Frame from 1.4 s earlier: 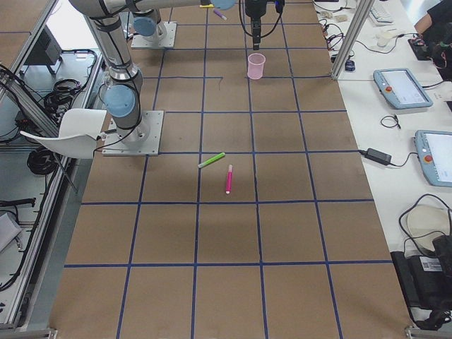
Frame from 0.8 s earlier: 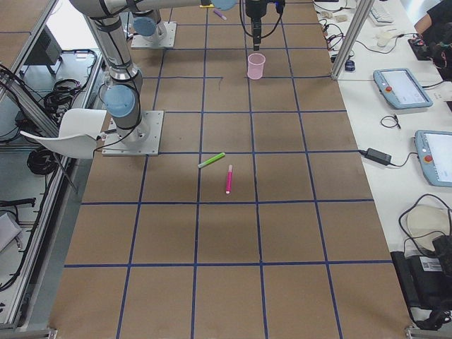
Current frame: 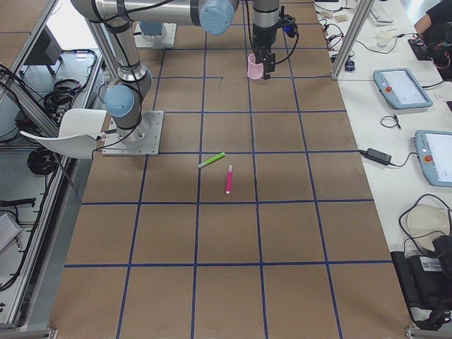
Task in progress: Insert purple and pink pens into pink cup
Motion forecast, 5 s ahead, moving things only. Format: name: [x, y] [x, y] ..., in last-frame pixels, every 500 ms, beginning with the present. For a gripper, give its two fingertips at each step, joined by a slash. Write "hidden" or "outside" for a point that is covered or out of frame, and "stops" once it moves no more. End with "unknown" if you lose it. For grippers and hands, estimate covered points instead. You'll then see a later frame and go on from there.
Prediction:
pink pen: [229, 179] [229, 179] [229, 179] [229, 179] [229, 179] [229, 179] [229, 179] [229, 179] [229, 179] [232, 167] [237, 152]
purple pen: hidden hidden hidden [220, 14] [220, 14] [220, 14] [220, 14] [220, 14] [221, 14] [223, 10] [225, 6]
robot's left gripper: outside outside outside outside outside [221, 2]/[213, 6] [220, 5]/[212, 9] [219, 8]/[213, 11] [217, 10]/[215, 11] [217, 9]/[216, 9] [219, 3]/[218, 4]
robot's right gripper: [259, 64]/[266, 79] [241, 123]/[256, 139] [216, 170]/[235, 182] [212, 181]/[233, 188] [226, 182]/[246, 188] [223, 184]/[242, 188] [220, 185]/[239, 187] [221, 184]/[237, 186] [223, 184]/[233, 185] [224, 185]/[228, 186] [226, 179]/[231, 180]

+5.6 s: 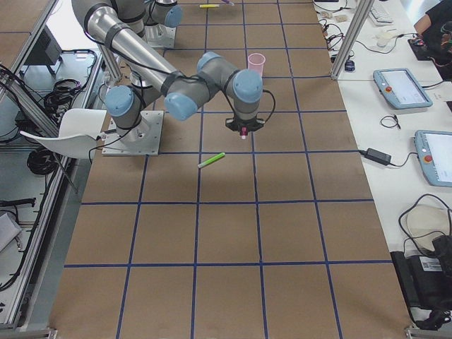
pink pen: [244, 132] [255, 92] [265, 55] [263, 56] [261, 58] [259, 59] [258, 62] [257, 65] stops
robot's left gripper: outside outside outside outside outside outside outside outside outside outside [242, 3]/[239, 5]
robot's right gripper: [242, 126]/[247, 126] [250, 82]/[254, 82] [262, 59]/[266, 59] [256, 54]/[259, 55] [254, 55]/[258, 56] [257, 56]/[261, 56] [253, 55]/[266, 57] [256, 48]/[274, 51] [259, 46]/[280, 52] [250, 49]/[266, 59] [253, 43]/[255, 56]

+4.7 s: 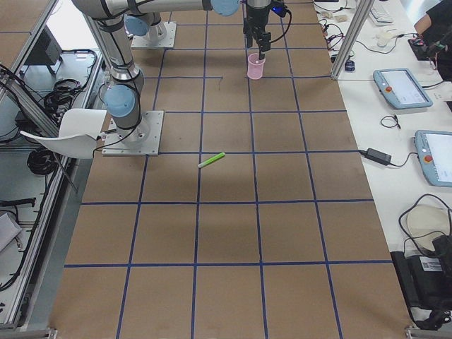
purple pen: hidden hidden hidden hidden [249, 37] [251, 41] [253, 45] [253, 48] [253, 50] stops
robot's left gripper: outside [243, 5]/[240, 7] [245, 10]/[242, 11] [246, 15]/[243, 16] [248, 23]/[245, 23] [251, 28]/[248, 29] [253, 31]/[250, 31] [254, 32]/[250, 33] [253, 34]/[250, 35] [252, 38]/[249, 38] [257, 39]/[245, 41]
robot's right gripper: [250, 47]/[261, 59] [253, 41]/[254, 54] [255, 41]/[255, 54] [257, 40]/[258, 54] stops

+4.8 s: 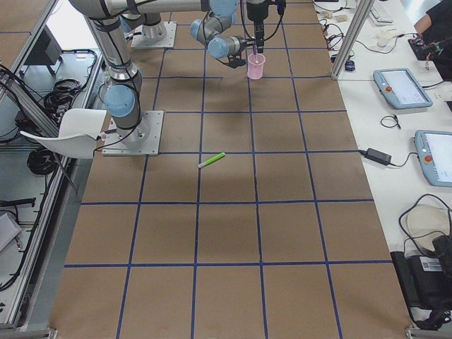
purple pen: [255, 53] [254, 54] [253, 55] [252, 56] [252, 57] [253, 58] [254, 60] [255, 61] stops
robot's left gripper: [255, 39]/[247, 40] [257, 38]/[244, 40] [255, 40]/[243, 42] [254, 41]/[244, 43] [253, 43]/[245, 44] [255, 41]/[243, 43] [251, 32]/[240, 33] [247, 16]/[237, 20] outside outside outside

